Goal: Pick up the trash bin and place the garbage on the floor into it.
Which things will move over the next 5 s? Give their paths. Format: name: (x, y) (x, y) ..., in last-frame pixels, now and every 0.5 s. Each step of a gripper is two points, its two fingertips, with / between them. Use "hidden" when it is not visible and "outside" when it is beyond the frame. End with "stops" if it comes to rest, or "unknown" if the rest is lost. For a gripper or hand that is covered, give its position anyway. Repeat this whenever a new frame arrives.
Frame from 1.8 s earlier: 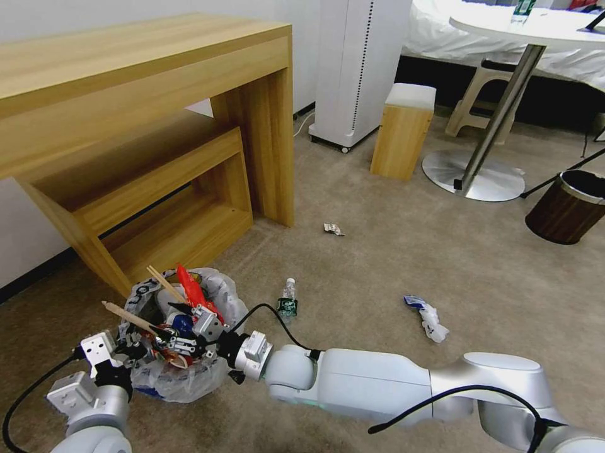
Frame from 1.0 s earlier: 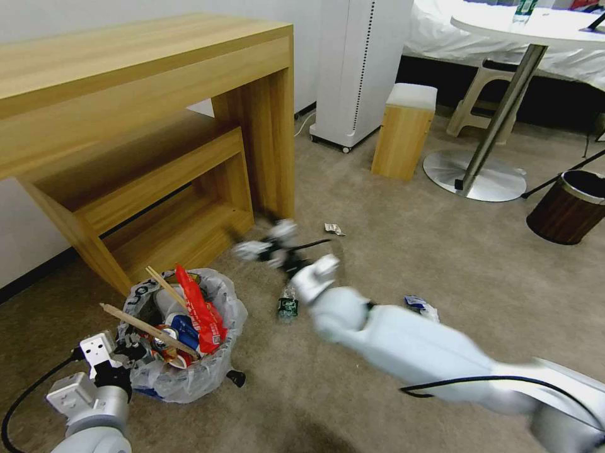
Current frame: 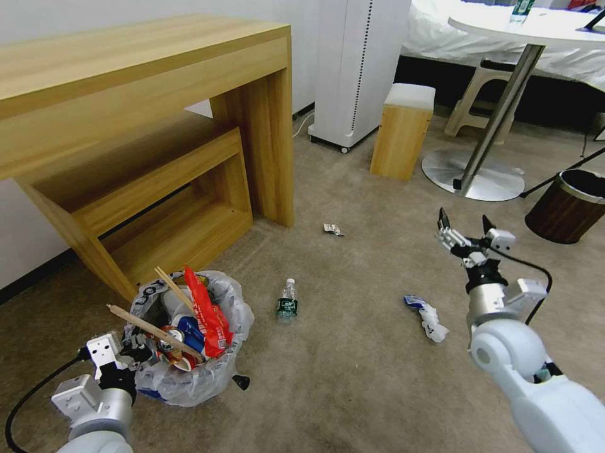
trash bin lined with a plastic bag: (189, 339) (190, 339) (190, 339) (189, 339) (188, 339) (185, 341) (177, 344) (176, 346) (179, 348) stops
clear plastic bottle with green label: (287, 302) (287, 302) (287, 302) (287, 305) (287, 314) (287, 323) (287, 329) stops
crumpled white and blue wrapper: (427, 318) (427, 318) (427, 318) (428, 321) (432, 331) (435, 341) (438, 348) (439, 351) stops
robot's left gripper: (139, 323)/(140, 322) (140, 322)/(141, 322) (140, 322)/(141, 322) (138, 323)/(139, 323) (138, 323)/(139, 323) (134, 324)/(135, 324) (124, 331)/(125, 331) (125, 331)/(126, 331) (130, 334)/(130, 334) stops
robot's right gripper: (484, 219)/(442, 212) (468, 249)/(426, 244) (461, 252)/(420, 248) (461, 251)/(419, 248) (459, 249)/(417, 246) (456, 248)/(415, 245) (451, 249)/(411, 245) (446, 248)/(406, 245) (380, 271)/(352, 260) (324, 312)/(297, 298) (321, 329)/(291, 325)

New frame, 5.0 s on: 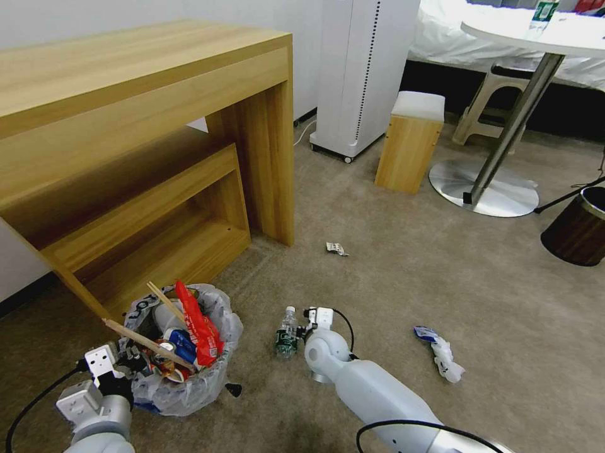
trash bin lined with a plastic bag: (181, 350) (182, 347) (184, 345) (188, 343) stops
clear plastic bottle with green label: (287, 333) (286, 333) (285, 334) (291, 333) (290, 284) (258, 243) (191, 279) (173, 315) (176, 321) (176, 323) (180, 334)
robot's left gripper: (132, 337)/(133, 336) (133, 334)/(134, 334) (134, 332)/(135, 331) (139, 330)/(139, 330) stops
robot's right gripper: (321, 329)/(291, 325) (312, 334)/(282, 336) (305, 337)/(278, 341) (300, 339)/(289, 341) (294, 309)/(292, 309) (252, 232)/(251, 233) (184, 304)/(183, 306) (182, 328)/(180, 329) (187, 329)/(183, 333) (186, 315)/(161, 337) (184, 287)/(142, 316)

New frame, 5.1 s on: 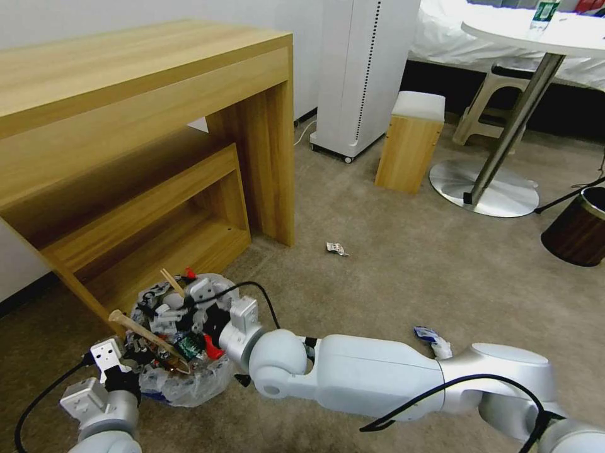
crumpled white and blue wrapper: (441, 353) (441, 353) (441, 353) (425, 345) (403, 334) (380, 325) (370, 322) (369, 322) (369, 328) stops
robot's right gripper: (185, 274)/(141, 299) (310, 203)/(273, 205) (425, 219)/(388, 214) (458, 237)/(417, 231) (462, 242)/(420, 236) (462, 242)/(421, 236) (462, 241)/(421, 235) (463, 245)/(421, 240) (458, 248)/(417, 243) (422, 314)/(387, 310) (397, 337)/(366, 341)

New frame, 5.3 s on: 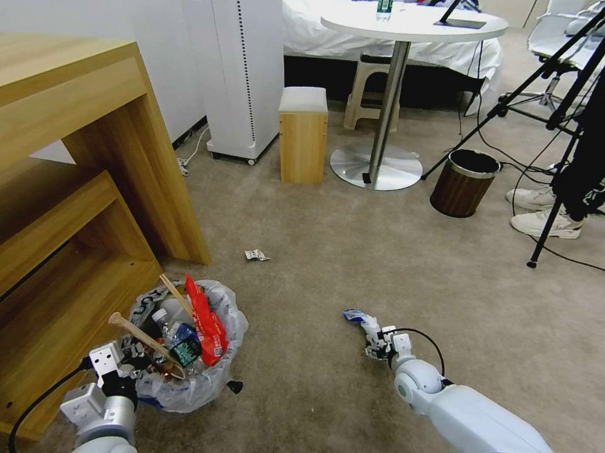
crumpled white and blue wrapper: (370, 329) (369, 329) (351, 308) (318, 263) (228, 270) (182, 300) (182, 306) (182, 308) (184, 308) (189, 310) (200, 325)
robot's right gripper: (399, 337)/(368, 343) (394, 334)/(372, 340) (370, 330)/(366, 331) (320, 275)/(320, 275) (244, 289)/(244, 289) (200, 317)/(200, 317) (210, 321)/(210, 321) (216, 311)/(202, 322) (234, 306)/(203, 333) (225, 306)/(191, 336) (221, 299)/(186, 328)

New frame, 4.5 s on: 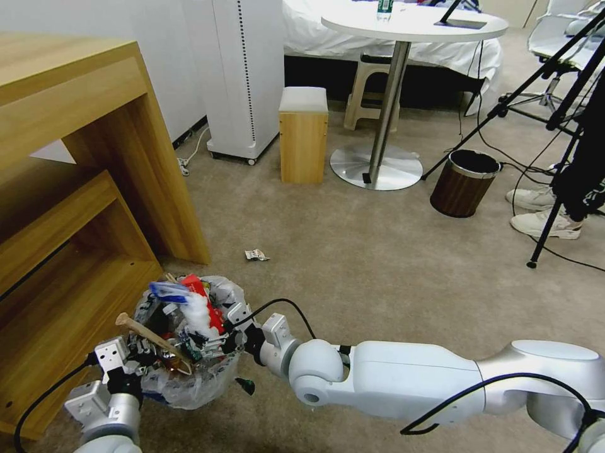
trash bin lined with a plastic bag: (189, 342) (191, 347) (193, 352) (195, 360) (197, 372) (197, 374) (194, 369) (191, 363) stops
clear plastic bottle with green label: (185, 337) (186, 340) (187, 343) (189, 349) (192, 356) (192, 357) (190, 353) (187, 348) stops
crumpled white and blue wrapper: (189, 310) (200, 325) (211, 340) (218, 353) (219, 363) (218, 365) (215, 361) (212, 356) stops
robot's left gripper: (143, 327)/(143, 327) (146, 328)/(147, 328) (144, 329)/(145, 329) (146, 338)/(147, 338) (148, 345)/(149, 345) (156, 338)/(157, 338) (155, 333)/(156, 333) (146, 332)/(147, 332) stops
robot's right gripper: (225, 306)/(191, 336) (221, 299)/(186, 328) (227, 254)/(189, 274) (309, 225)/(274, 231) (356, 229)/(321, 234) (408, 232)/(369, 234) (465, 243)/(421, 242) (461, 244)/(418, 243) (460, 246)/(417, 245) (460, 246)/(417, 245) (455, 243)/(412, 243)

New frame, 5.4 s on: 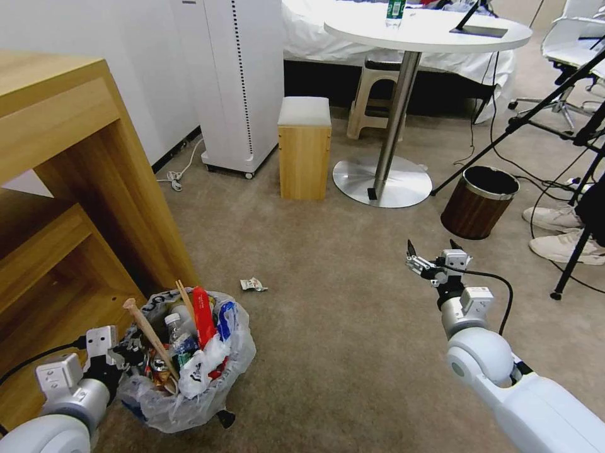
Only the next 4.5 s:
robot's right gripper: (451, 242)/(409, 242) (452, 243)/(410, 243) (453, 244)/(411, 245) (453, 242)/(411, 243) (450, 240)/(408, 242) (445, 240)/(404, 241) (442, 242)/(401, 243) (438, 242)/(397, 244) (435, 244)/(395, 247) (412, 244)/(375, 247)

